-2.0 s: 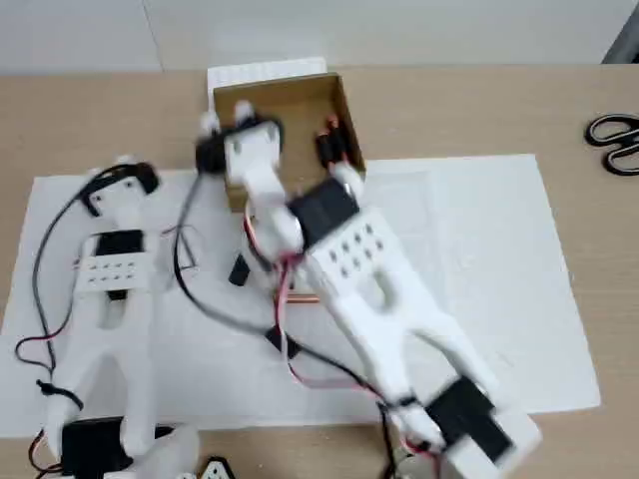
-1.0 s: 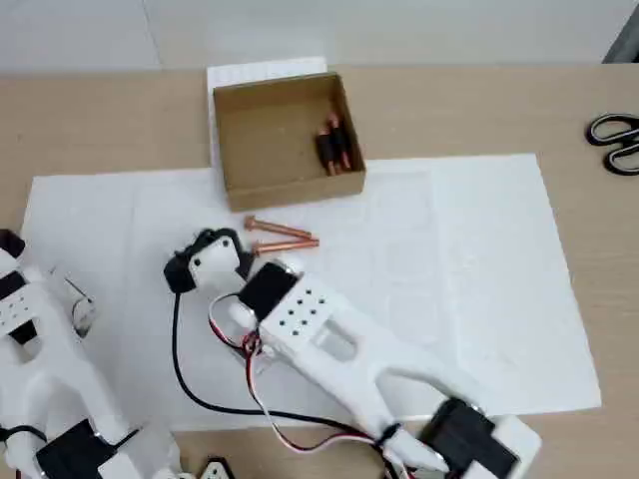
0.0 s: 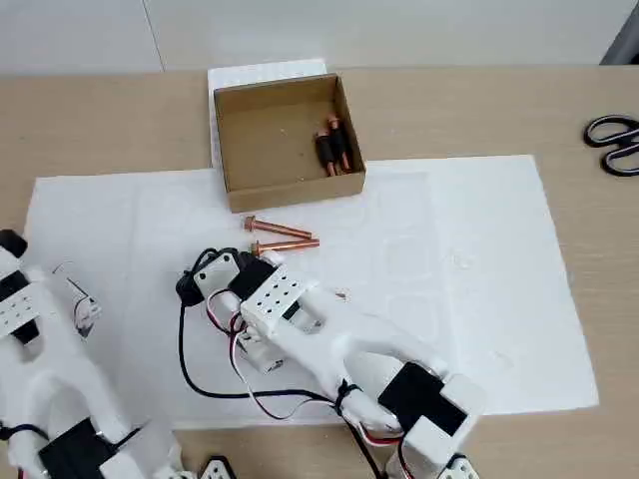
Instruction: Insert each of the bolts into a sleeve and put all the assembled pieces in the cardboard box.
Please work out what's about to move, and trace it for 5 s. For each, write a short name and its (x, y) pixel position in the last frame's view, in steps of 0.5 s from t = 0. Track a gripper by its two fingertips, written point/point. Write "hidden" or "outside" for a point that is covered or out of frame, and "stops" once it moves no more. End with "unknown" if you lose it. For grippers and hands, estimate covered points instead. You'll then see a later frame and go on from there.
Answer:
left gripper: (66, 332)/(79, 324) (68, 334)/(81, 326) (86, 316)/(100, 311) (130, 280)/(143, 282) (200, 242)/(210, 253) (236, 240)/(243, 258) (252, 241)/(256, 265) (261, 241)/(266, 268) (264, 243)/(272, 270) (271, 240)/(282, 266) (274, 236)/(287, 253)
right gripper: (275, 350)/(293, 332) (276, 348)/(291, 334) (278, 313)/(294, 301) (292, 281)/(308, 273) (326, 254)/(344, 248) (350, 235)/(368, 229) (350, 234)/(368, 228) (350, 233)/(368, 226) (349, 231)/(367, 224) (344, 211)/(362, 204) (350, 205)/(368, 197)

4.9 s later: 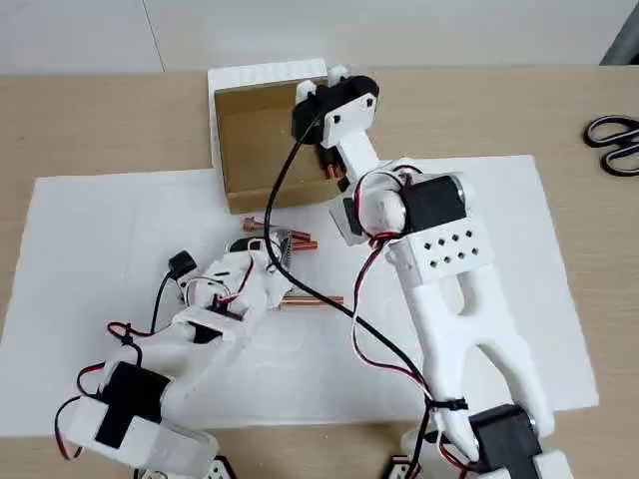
copper bolt: (284, 247) (284, 247) (284, 247) (284, 247) (284, 247) (284, 247) (284, 247) (284, 247) (284, 249) (285, 249) (295, 233)
left gripper: (274, 237)/(287, 253) (274, 236)/(287, 250) (274, 239)/(292, 251) (262, 241)/(280, 258) (270, 243)/(291, 249) (266, 241)/(282, 254) (263, 239)/(273, 259) (260, 237)/(264, 263) (265, 237)/(266, 264) (267, 242)/(268, 260) (276, 225)/(276, 237)
right gripper: (350, 206)/(368, 198) (350, 201)/(368, 193) (354, 208)/(372, 200) (355, 207)/(373, 199) (370, 203)/(388, 196) (382, 197)/(401, 191) (394, 192)/(413, 186) (406, 187)/(425, 182) (412, 185)/(431, 180) (416, 185)/(435, 180) (433, 186)/(452, 182)

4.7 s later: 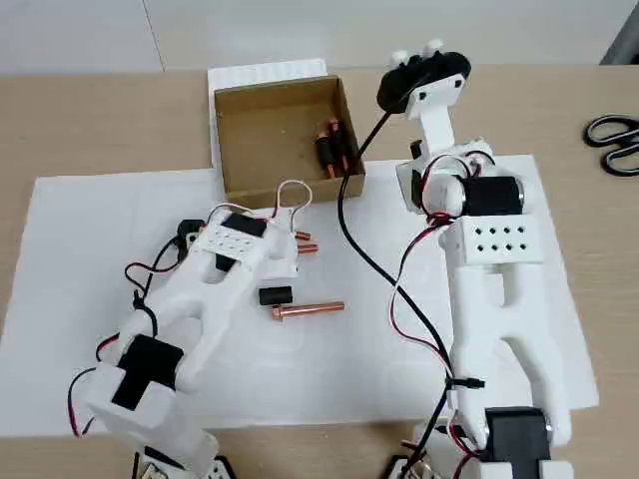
black sleeve: hidden hidden hidden hidden (402, 181) (417, 197) (441, 206) (466, 204) hidden hidden hidden
copper bolt: (285, 249) (302, 222) (320, 195) (331, 166) (321, 85) (381, 69) (447, 89) (489, 90) (509, 93) (515, 97) (507, 100)
left gripper: (267, 244)/(268, 256) (283, 212)/(281, 224) (299, 180)/(295, 191) (313, 145)/(312, 151) (316, 75)/(329, 72) (376, 69)/(394, 68) (440, 87)/(461, 90) (482, 86)/(503, 93) (502, 88)/(523, 96) (508, 91)/(529, 99) (500, 93)/(521, 101)
right gripper: (416, 185)/(435, 180) (444, 186)/(463, 183) (471, 188)/(491, 186) (491, 198)/(511, 196) (430, 195)/(451, 191) (406, 197)/(428, 192) (430, 205)/(454, 200) (455, 203)/(479, 198) (471, 197)/(495, 194) (481, 190)/(504, 188) (481, 186)/(504, 184)

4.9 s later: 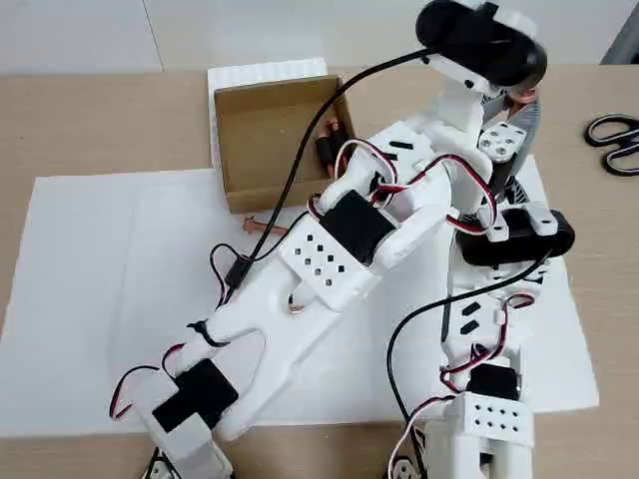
black sleeve: hidden hidden hidden (400, 210) (380, 222) hidden hidden hidden hidden (382, 227) (382, 227)
copper bolt: (519, 101) (459, 98) (399, 95) (365, 109) (371, 141) (380, 154) (383, 160) (381, 170) (382, 192) (386, 222) (386, 222)
left gripper: (512, 94)/(533, 102) (452, 91)/(473, 99) (391, 89)/(413, 97) (356, 105)/(378, 113) (362, 139)/(383, 146) (371, 153)/(392, 161) (374, 158)/(395, 166) (372, 168)/(393, 176) (371, 189)/(396, 198) (357, 195)/(399, 211) (291, 124)/(341, 128)
right gripper: (488, 185)/(511, 183) (454, 192)/(477, 189) (419, 200)/(444, 195) (386, 213)/(411, 205) (368, 226)/(392, 216) (367, 227)/(391, 217) (368, 229)/(392, 219) (368, 230)/(392, 220) (368, 231)/(392, 221) (368, 229)/(393, 219) (368, 227)/(396, 217)

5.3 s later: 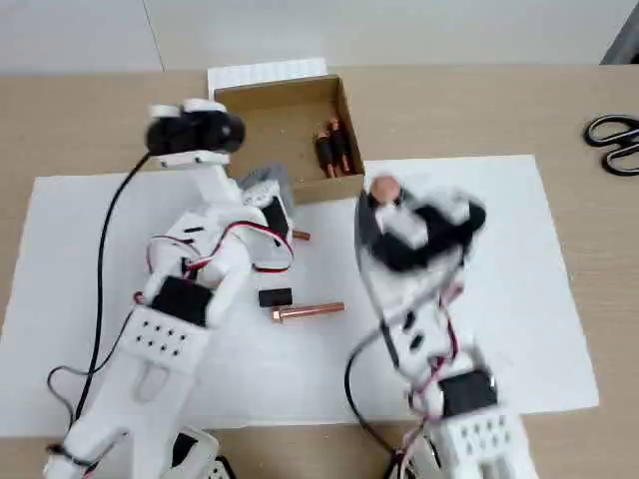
black sleeve: (384, 197) hidden hidden hidden hidden (313, 153) hidden (312, 150) stops
copper bolt: (384, 191) (335, 54) (285, 104) hidden hidden (313, 151) hidden (312, 150) stops
left gripper: (263, 170)/(281, 167) (277, 284)/(291, 294) (277, 286)/(291, 296) (270, 283)/(284, 292) (263, 279)/(277, 287) (251, 276)/(265, 282) (225, 281)/(240, 284) (192, 279)/(205, 286) (167, 288)/(180, 295) (143, 298)/(155, 303) (112, 311)/(124, 314)
right gripper: (368, 199)/(396, 192) (329, 66)/(347, 62) (278, 108)/(297, 103) (287, 126)/(307, 120) (297, 144)/(318, 138) (308, 143)/(334, 136) (305, 212)/(325, 196) (310, 302)/(318, 278) (295, 296)/(302, 272) (280, 290)/(285, 265) (275, 291)/(276, 265)

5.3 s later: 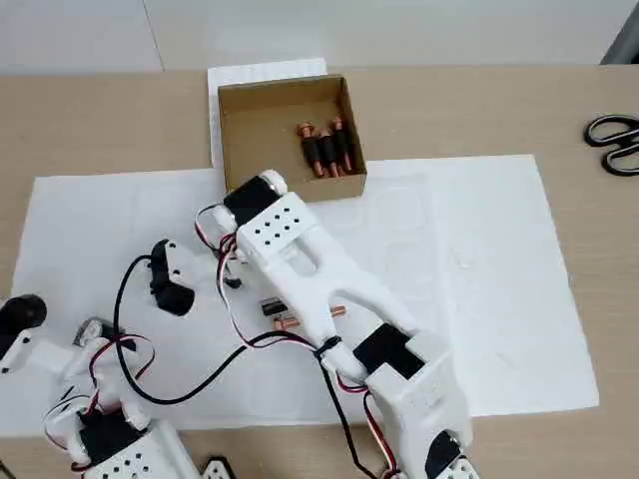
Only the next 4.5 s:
left gripper: (92, 321)/(104, 322) (80, 327)/(92, 328) (80, 327)/(92, 328) (103, 320)/(115, 322) (160, 302)/(172, 305) (217, 284)/(230, 289) (273, 300)/(285, 306) (327, 325)/(338, 332) (340, 303)/(351, 313) (385, 301)/(396, 313)
right gripper: (276, 294)/(274, 268) (278, 313)/(274, 287) (282, 311)/(278, 290) (300, 289)/(298, 272) (332, 245)/(336, 229) (365, 200)/(375, 185) (398, 189)/(411, 174) (430, 187)/(446, 170) (480, 218)/(498, 205) (519, 270)/(533, 257)

